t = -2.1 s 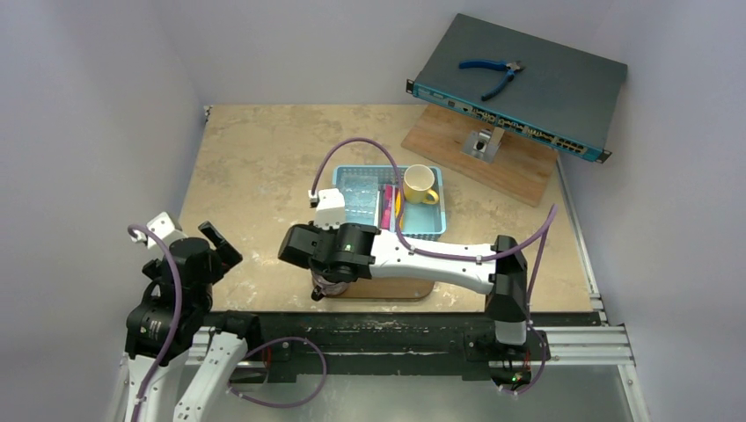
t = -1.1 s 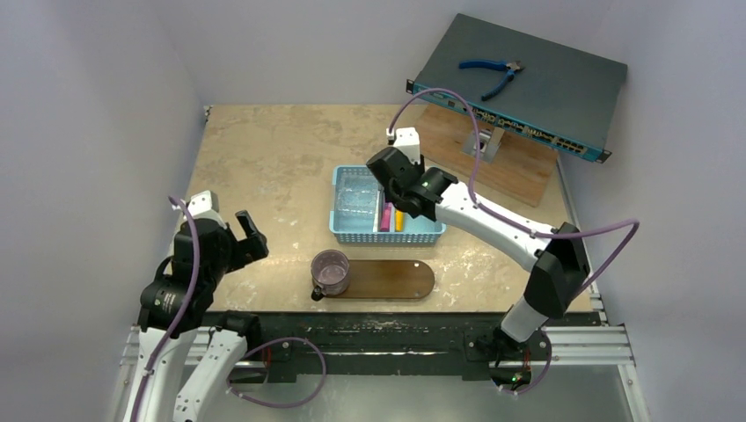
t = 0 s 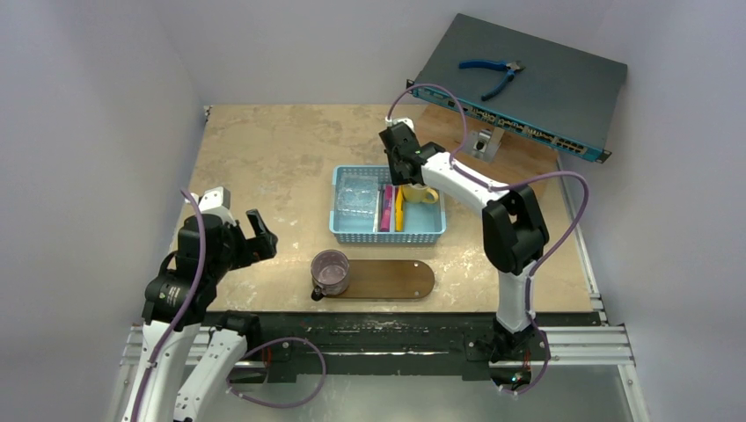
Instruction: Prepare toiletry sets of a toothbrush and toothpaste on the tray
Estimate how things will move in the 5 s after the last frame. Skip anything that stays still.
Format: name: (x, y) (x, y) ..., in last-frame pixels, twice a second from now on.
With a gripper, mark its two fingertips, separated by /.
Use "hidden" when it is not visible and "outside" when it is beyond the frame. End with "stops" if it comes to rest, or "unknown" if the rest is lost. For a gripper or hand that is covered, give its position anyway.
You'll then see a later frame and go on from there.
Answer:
yellow mug: (420, 184) (420, 183) (420, 182) hidden hidden (416, 238) (419, 259) (422, 267) stops
robot's left gripper: (238, 246)/(275, 237) (238, 246)/(275, 237) (239, 245)/(276, 237) (242, 245)/(279, 237) (243, 245)/(280, 237) (257, 248)/(292, 242) (261, 247)/(296, 243) stops
robot's right gripper: (399, 179)/(405, 178) (402, 179)/(403, 179) (406, 171)/(406, 171) (411, 167)/(411, 167) (410, 196)/(411, 196) (404, 238)/(405, 238) (402, 256)/(402, 256) (405, 265)/(406, 265) (406, 267)/(406, 267) (407, 270)/(407, 270) (408, 273)/(409, 273)

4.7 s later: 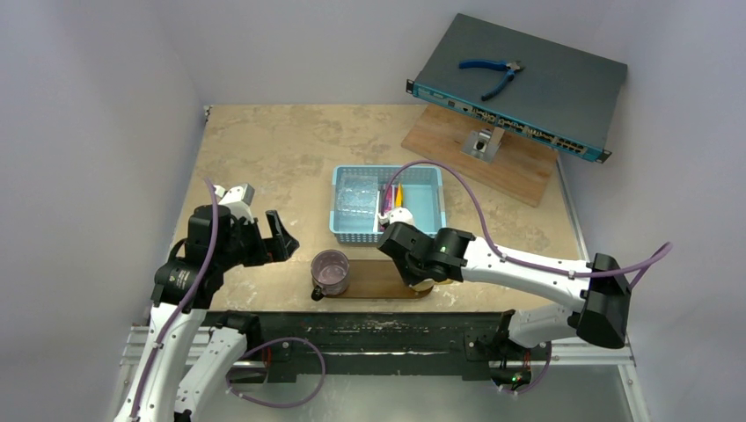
robot's right gripper: (408, 273)/(409, 273) (407, 274)/(411, 272) (403, 265)/(414, 259) (367, 233)/(385, 225) (346, 200)/(363, 198) (349, 193)/(364, 194) (353, 197)/(366, 198) (353, 196)/(365, 197) (358, 199)/(361, 199) (359, 194)/(360, 194) (367, 181)/(368, 181)

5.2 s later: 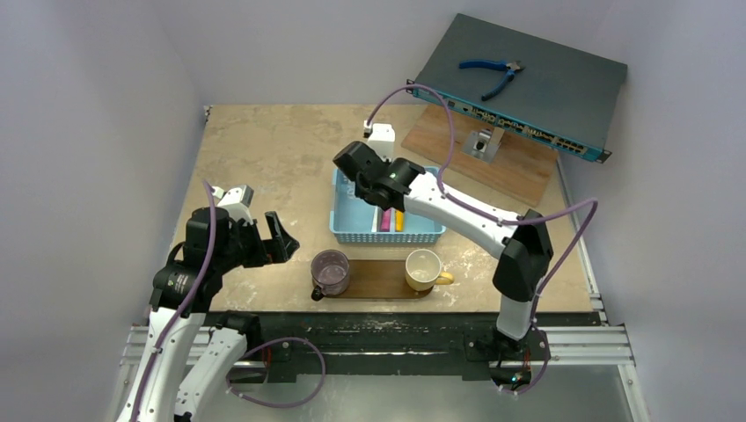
clear plastic holder: (367, 189) (372, 218) (375, 242) (377, 261) (378, 269) stops
robot's right gripper: (369, 184)/(370, 184) (372, 217)/(373, 217) (374, 242)/(375, 242) (378, 263)/(378, 263) (377, 271)/(378, 271) (377, 274)/(378, 274) (377, 276)/(378, 276) (376, 276)/(381, 276) (370, 265)/(380, 266) (375, 234)/(388, 233) (388, 202)/(401, 201)

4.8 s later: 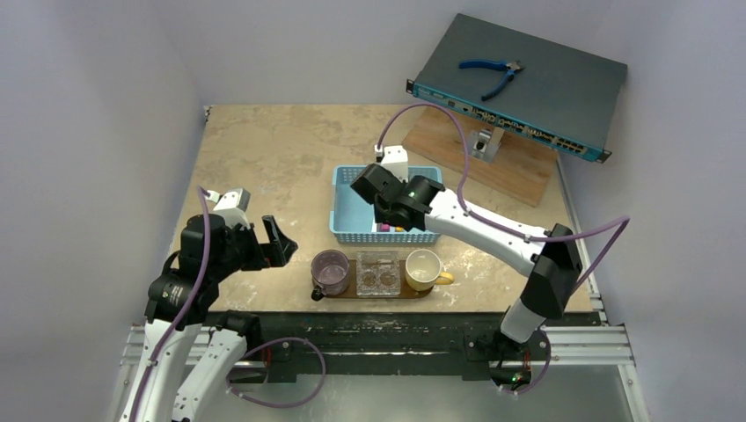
yellow toothpaste tube: (399, 209) (399, 209) (399, 209) (399, 209) (398, 207) (382, 195) (359, 192) (335, 198) (319, 201) (314, 202) (320, 211)
robot's left gripper: (262, 246)/(295, 244) (262, 246)/(296, 244) (264, 246)/(298, 244) (264, 246)/(298, 244) (264, 246)/(298, 244) (276, 243)/(307, 245) (308, 237)/(324, 247) (322, 231)/(325, 243) (327, 224)/(322, 234) (326, 228)/(323, 232) (327, 235)/(326, 239)
robot's right gripper: (386, 210)/(398, 209) (393, 203)/(405, 202) (396, 203)/(407, 203) (397, 205)/(403, 205) (402, 201)/(402, 201) (391, 177)/(391, 177) (364, 184)/(365, 184) (337, 195)/(337, 195) (319, 202)/(319, 201) (317, 198)/(317, 198) (321, 207)/(324, 205)

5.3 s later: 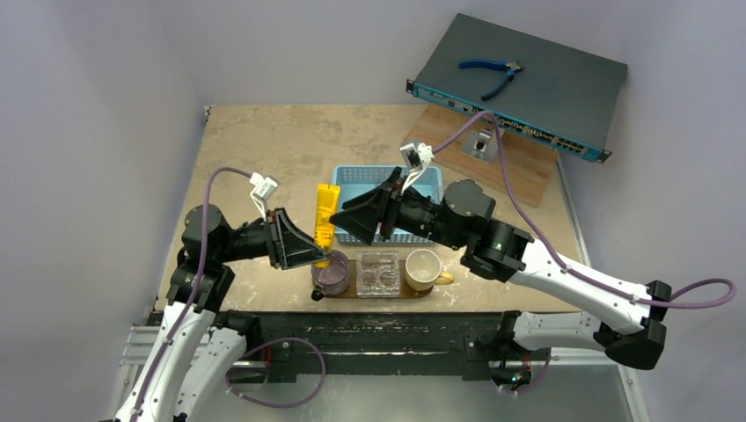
yellow toothpaste tube: (326, 223) (328, 246) (329, 270) (330, 286) (330, 291) (331, 294) (336, 293) (350, 288) (368, 265) (380, 250) hidden
robot's left gripper: (329, 250)/(329, 253) (328, 274)/(329, 278) (323, 296)/(324, 302) (318, 310)/(320, 318) (317, 313)/(319, 321) (317, 315)/(318, 323) (322, 301)/(326, 318) (327, 277)/(336, 308) (311, 255)/(333, 280) (293, 240)/(322, 252) (288, 241)/(318, 252)
robot's right gripper: (331, 216)/(342, 204) (344, 227)/(360, 212) (347, 256)/(360, 238) (340, 272)/(348, 260) (337, 279)/(340, 275) (337, 280)/(337, 280) (346, 283)/(346, 282) (361, 277)/(361, 277) (376, 254)/(376, 254) (387, 241)/(388, 241) (382, 244)/(382, 244)

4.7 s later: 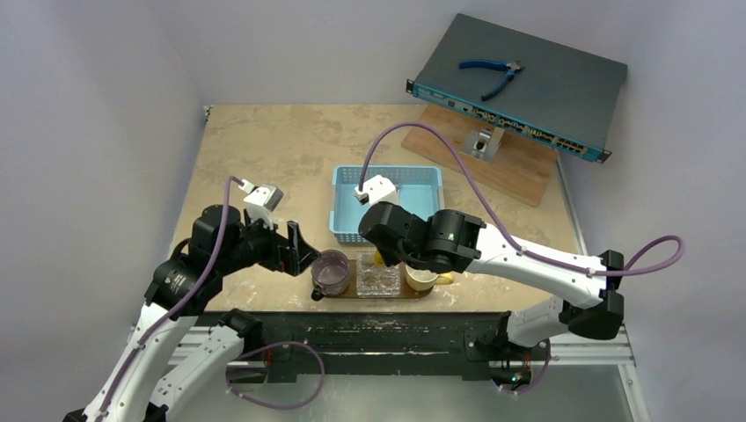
yellow toothpaste tube: (380, 247) hidden hidden (366, 262) stops
robot's right gripper: (384, 242)/(385, 242) (380, 246)/(380, 246) (369, 247)/(369, 247) (366, 254)/(367, 254) (364, 257)/(367, 255) (355, 248)/(370, 240) (367, 207)/(384, 201) (375, 196)/(391, 192) (379, 195)/(392, 194) (379, 202)/(392, 201) (382, 206)/(394, 205)

